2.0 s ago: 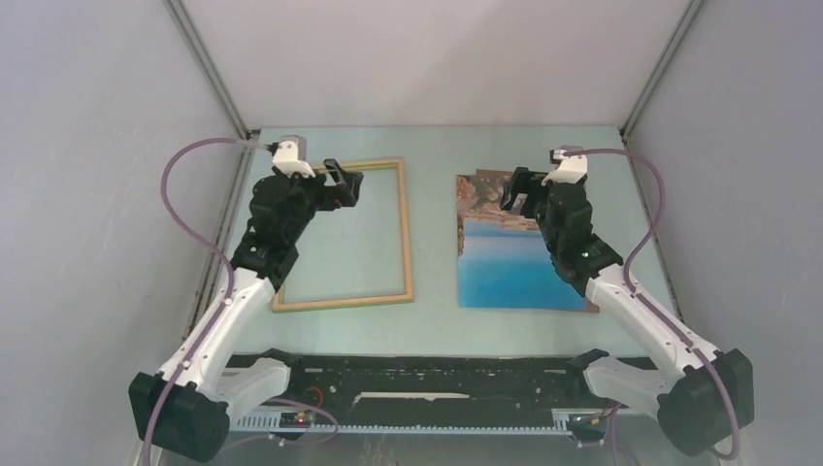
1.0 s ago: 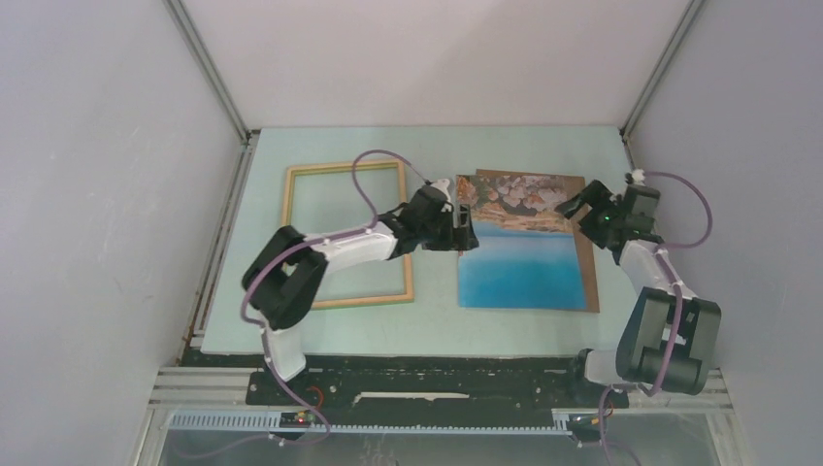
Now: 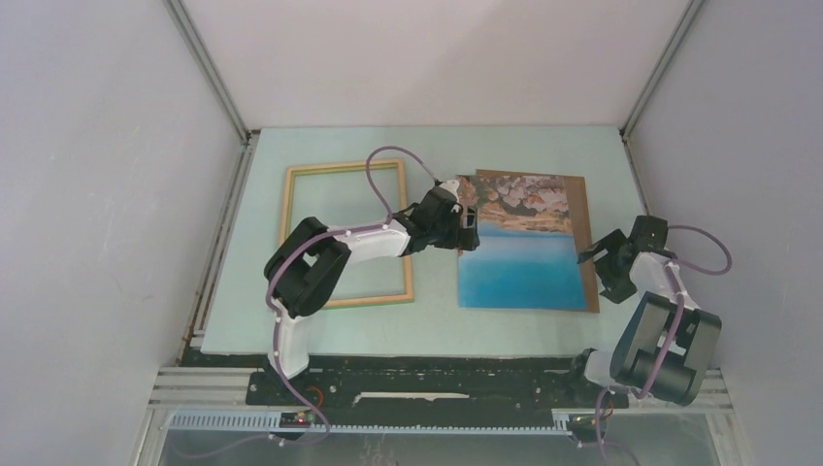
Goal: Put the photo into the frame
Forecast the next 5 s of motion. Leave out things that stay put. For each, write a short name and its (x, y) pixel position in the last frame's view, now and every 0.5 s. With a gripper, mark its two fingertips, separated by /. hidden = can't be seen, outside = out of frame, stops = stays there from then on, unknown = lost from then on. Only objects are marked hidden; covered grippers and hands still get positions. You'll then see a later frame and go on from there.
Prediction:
clear sheet: (519, 241) (519, 241) (519, 241) (519, 241) (519, 241) (519, 241) (519, 241) (519, 240) (518, 239) (491, 231) (415, 227)
robot's left gripper: (448, 239)/(478, 242) (450, 227)/(478, 227) (414, 215)/(446, 218) (424, 290)/(453, 288) (436, 282)/(465, 278) (448, 284)/(473, 274) (454, 281)/(468, 270) (458, 276)/(465, 271) (464, 267)/(467, 265) (446, 259)/(446, 259) (356, 248)/(356, 248)
robot's right gripper: (581, 264)/(601, 291) (566, 271)/(583, 298) (553, 278)/(574, 303) (518, 277)/(544, 292) (519, 275)/(544, 290) (515, 272)/(539, 288) (512, 269)/(534, 284) (512, 269)/(534, 284) (512, 269)/(534, 284) (503, 272)/(527, 284) (498, 262)/(523, 271)

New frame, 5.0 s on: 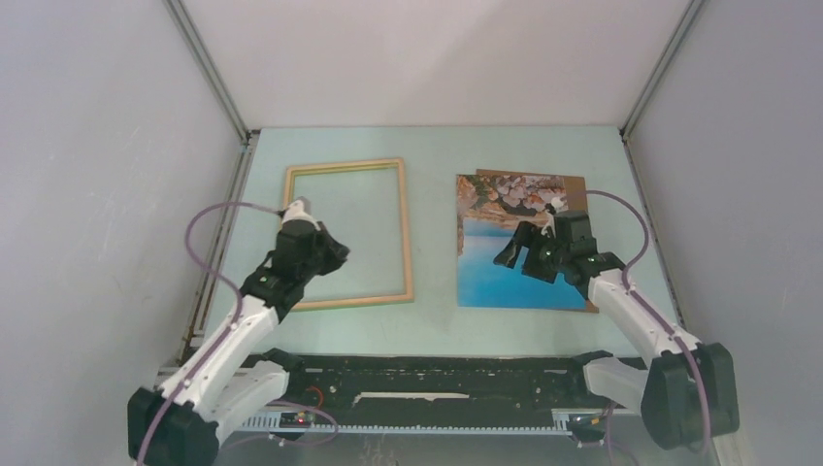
clear sheet: (408, 228) (391, 239) (375, 251) (363, 249) (352, 238) (349, 235) stops
robot's left gripper: (347, 248)/(347, 248) (310, 273)/(310, 273) (311, 281)/(311, 281) (302, 296)/(322, 278) (263, 256)/(288, 227) (264, 237)/(284, 211) (278, 231)/(296, 205) (283, 228)/(299, 202) (272, 231)/(292, 206) (275, 236)/(294, 211) (282, 231)/(298, 205)
robot's right gripper: (495, 261)/(520, 271) (438, 267)/(460, 275) (422, 273)/(434, 281) (421, 265)/(421, 265) (412, 244)/(412, 244) (409, 242)/(409, 242) (405, 237)/(405, 237) (403, 238)/(406, 242) (396, 232)/(398, 234) (394, 227)/(394, 227) (392, 222)/(392, 222)

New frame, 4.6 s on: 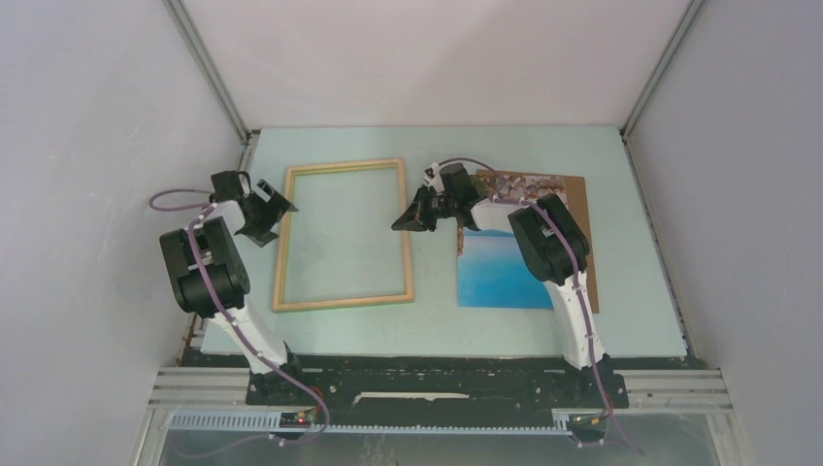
robot's right gripper: (393, 227)/(393, 227) (390, 219)/(390, 219) (388, 219)/(388, 219) (387, 214)/(387, 214) (386, 211)/(386, 211) (385, 215)/(385, 215) (384, 212)/(384, 212) stops

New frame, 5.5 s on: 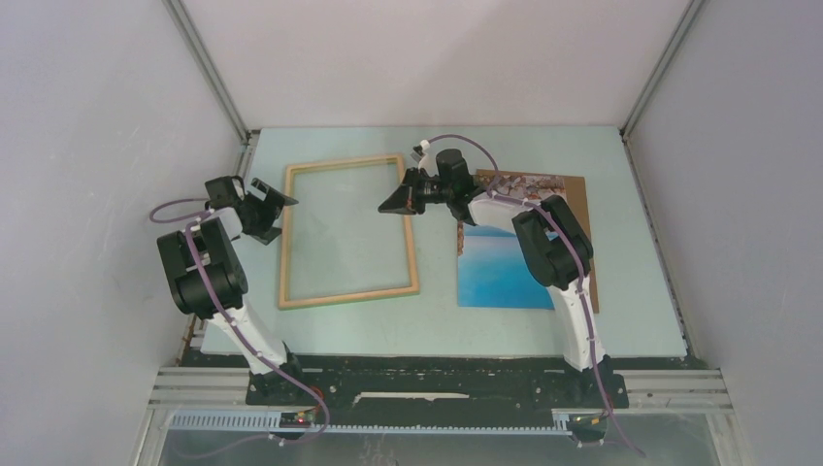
robot's left gripper: (284, 229)/(296, 202) (284, 229)/(296, 202) (283, 229)/(296, 202) (284, 229)/(296, 202) (283, 229)/(296, 202) (278, 229)/(292, 202) (284, 232)/(299, 205) (282, 236)/(301, 210) (300, 164)/(323, 144) (330, 143)/(342, 115) (336, 152)/(342, 123)
robot's right gripper: (380, 209)/(380, 209) (379, 208)/(379, 208) (379, 208)/(379, 208) (380, 211)/(385, 214) (373, 208)/(398, 217) (398, 225)/(426, 226) (402, 209)/(425, 215) (405, 218)/(425, 225) (411, 222)/(431, 227) stops

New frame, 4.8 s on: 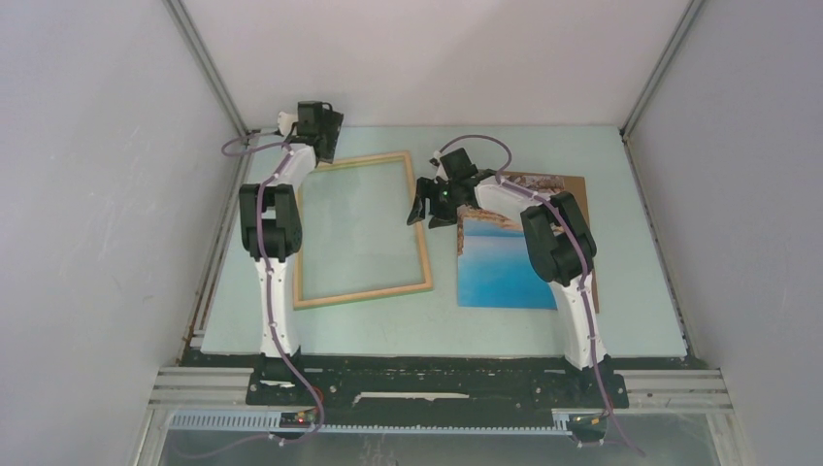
wooden picture frame: (358, 228) (358, 228) (358, 228) (358, 229) (359, 232) (360, 237) stops
clear sheet: (358, 228) (358, 228) (358, 228) (358, 229) (359, 232) (360, 237) stops
robot's left gripper: (334, 148)/(341, 119) (337, 155)/(342, 126) (337, 160)/(341, 131) (335, 164)/(339, 134) (335, 166)/(342, 136) (337, 169)/(346, 141) (336, 177)/(346, 149) (342, 174)/(354, 146) (345, 169)/(362, 143) (291, 169)/(315, 144) (317, 258)/(346, 245)
robot's right gripper: (411, 222)/(431, 225) (415, 219)/(434, 223) (416, 218)/(435, 222) (416, 218)/(436, 222) (417, 218)/(436, 222) (420, 219)/(432, 221) (419, 217)/(430, 219) (418, 217)/(421, 217) (416, 210)/(421, 210) (422, 218)/(449, 220) (428, 286)/(449, 289)

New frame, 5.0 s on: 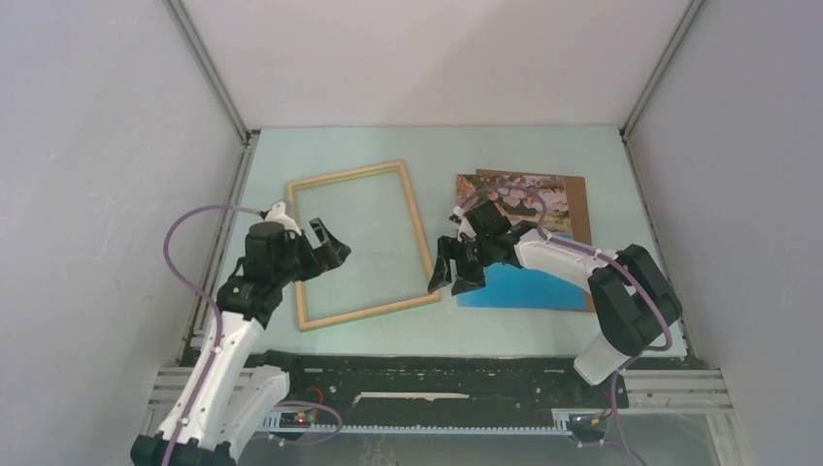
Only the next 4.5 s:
wooden picture frame: (359, 242) (356, 240) (344, 228) (355, 224) stops
clear sheet: (359, 242) (356, 240) (344, 228) (355, 224) stops
robot's left gripper: (317, 260)/(347, 248) (267, 280)/(288, 250) (289, 293)/(307, 263) (323, 295)/(351, 276) (379, 254)/(400, 260) (395, 264)/(412, 274) (397, 264)/(414, 274) (366, 256)/(393, 264) (357, 269)/(384, 275) (360, 278)/(386, 284)
robot's right gripper: (429, 289)/(450, 292) (420, 289)/(438, 301) (415, 257)/(432, 270) (441, 237)/(461, 248) (460, 254)/(479, 264) (463, 263)/(481, 274) (458, 263)/(476, 275) (431, 270)/(448, 285) (421, 262)/(431, 275) (424, 266)/(424, 266)

